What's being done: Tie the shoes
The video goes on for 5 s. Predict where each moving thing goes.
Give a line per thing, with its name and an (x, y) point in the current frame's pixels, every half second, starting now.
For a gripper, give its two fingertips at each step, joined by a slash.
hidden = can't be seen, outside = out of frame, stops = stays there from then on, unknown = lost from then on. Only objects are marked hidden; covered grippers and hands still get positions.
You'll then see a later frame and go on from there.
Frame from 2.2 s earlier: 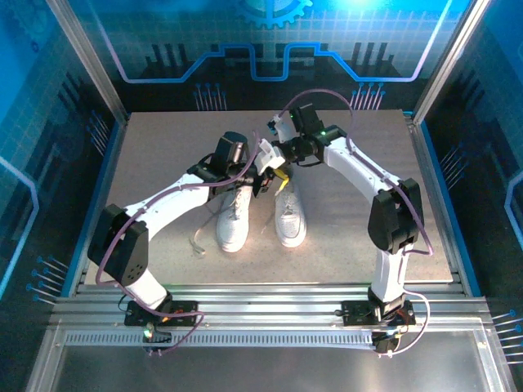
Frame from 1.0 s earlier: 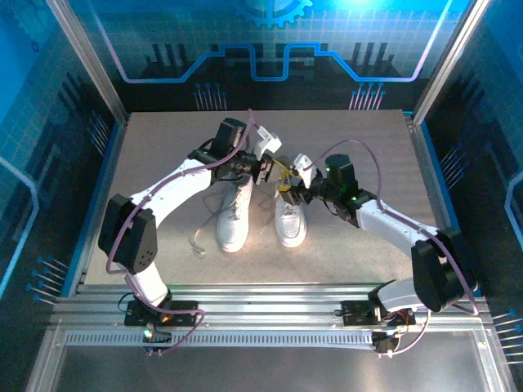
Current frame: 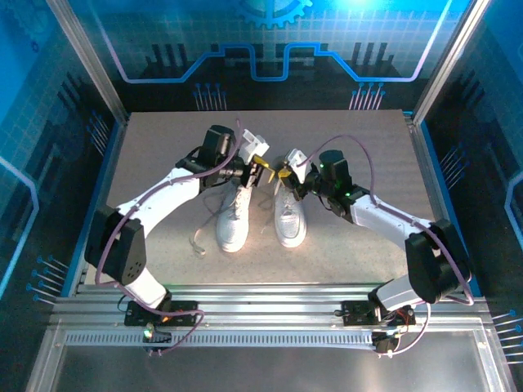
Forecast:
white shoelace: (278, 200) (279, 200) (280, 201) (280, 201) (281, 201) (280, 200) (280, 199) (280, 199) (279, 196) (281, 197) (290, 205)
robot's left gripper: (267, 167)/(274, 174) (260, 188)/(265, 196) (265, 192)/(268, 203) (265, 193)/(265, 207) (265, 201)/(265, 201) (248, 190)/(248, 190) (256, 191)/(258, 204) (265, 198)/(266, 202) (254, 191)/(254, 191) (272, 202)/(272, 202) (307, 203)/(312, 216)
robot's right gripper: (280, 174)/(280, 174) (284, 177)/(284, 177) (295, 179)/(295, 179) (298, 179)/(298, 179) (302, 180)/(302, 180) (299, 176)/(299, 176) (298, 176)/(298, 176) (299, 177)/(299, 177) (299, 177)/(299, 177) (295, 170)/(295, 170) (288, 171)/(288, 171)

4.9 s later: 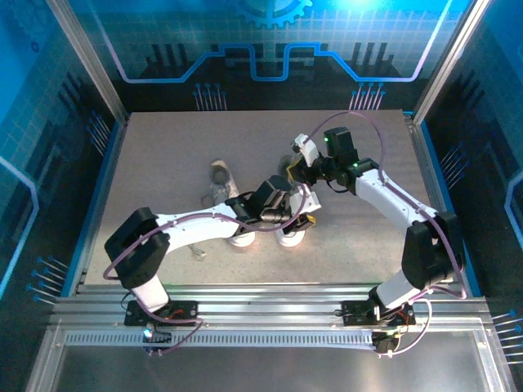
robot's left gripper: (309, 208)/(313, 219) (264, 168)/(272, 177) (269, 168)/(276, 174) (284, 165)/(290, 171) (290, 164)/(290, 164) (284, 155)/(284, 155) (281, 152)/(281, 152) (276, 149)/(277, 149) stops
robot's right gripper: (289, 170)/(289, 170) (284, 176)/(284, 176) (281, 178)/(281, 178) (281, 177)/(281, 177) (280, 187)/(288, 173) (294, 206)/(305, 197) (295, 209)/(304, 205) (306, 216)/(306, 216) (313, 220)/(313, 220) (315, 226)/(315, 226) (298, 188)/(304, 187)

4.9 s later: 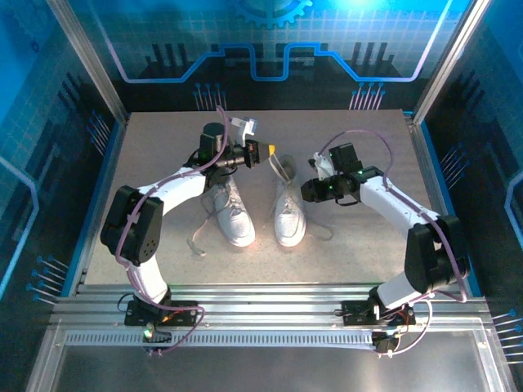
robot's left gripper: (273, 147)/(273, 147) (273, 148)/(273, 148) (273, 148)/(273, 148) (272, 149)/(272, 149) (264, 159)/(264, 159) (256, 167)/(256, 167) (253, 173)/(253, 173) (278, 156)/(278, 156) (279, 158)/(279, 158) (280, 154)/(281, 154) (278, 153)/(278, 153)
robot's right gripper: (302, 194)/(308, 193) (292, 187)/(297, 187) (295, 183)/(297, 183) (294, 183)/(294, 183) (300, 176)/(300, 176) (304, 179)/(304, 179) (305, 180)/(305, 180) (295, 170)/(302, 166) (301, 197)/(313, 194) (299, 208)/(310, 205) (303, 207)/(303, 207)

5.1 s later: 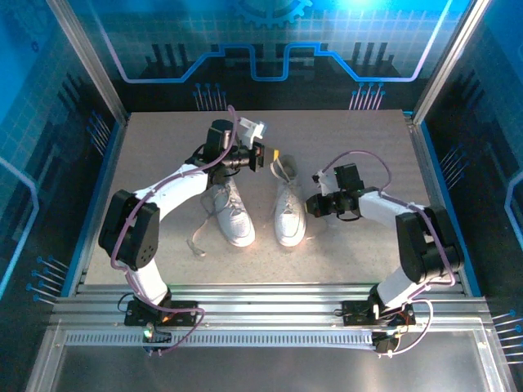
robot's left gripper: (277, 153)/(277, 153) (276, 152)/(276, 152) (271, 163)/(271, 163) (258, 161)/(265, 168) (288, 184)/(289, 194) (290, 189)/(289, 200) (294, 196)/(294, 200) (294, 195)/(294, 195) (292, 192)/(292, 192) (291, 191)/(291, 191) (290, 184)/(290, 184)
robot's right gripper: (306, 207)/(306, 207) (314, 205)/(314, 205) (320, 199)/(320, 199) (319, 193)/(319, 193) (318, 196)/(318, 196) (319, 197)/(319, 197) (319, 196)/(319, 196) (313, 187)/(322, 187) (292, 181)/(300, 182) (296, 180)/(296, 180) (298, 178)/(298, 178)

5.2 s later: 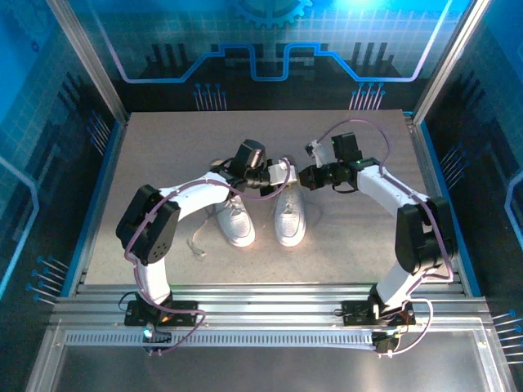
robot's left gripper: (290, 181)/(290, 182) (292, 176)/(292, 177) (292, 181)/(292, 181) (292, 177)/(293, 185) (290, 174)/(292, 185) (290, 172)/(291, 186) (290, 176)/(290, 191) (290, 178)/(288, 193) (289, 184)/(288, 191) (287, 186)/(287, 187) (287, 183)/(286, 185)
robot's right gripper: (298, 179)/(298, 179) (297, 178)/(297, 178) (297, 178)/(297, 178) (297, 178)/(297, 178) (297, 180)/(297, 180) (298, 182)/(298, 182) (299, 185)/(299, 185) stops

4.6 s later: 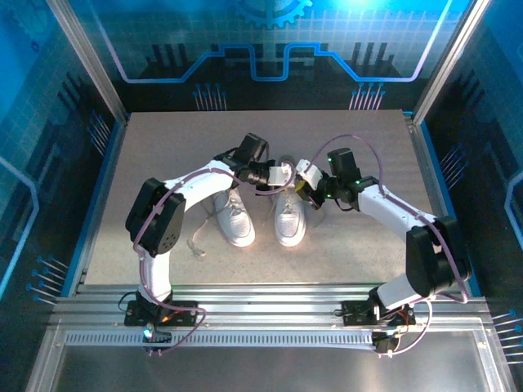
robot's right gripper: (297, 190)/(297, 190) (299, 186)/(299, 186) (297, 183)/(297, 183) (298, 184)/(298, 184) (297, 187)/(297, 187) (297, 187)/(297, 187) (294, 188)/(294, 188) (304, 177)/(308, 172) (294, 180)/(296, 178) (291, 181)/(294, 179) (290, 181)/(290, 181)

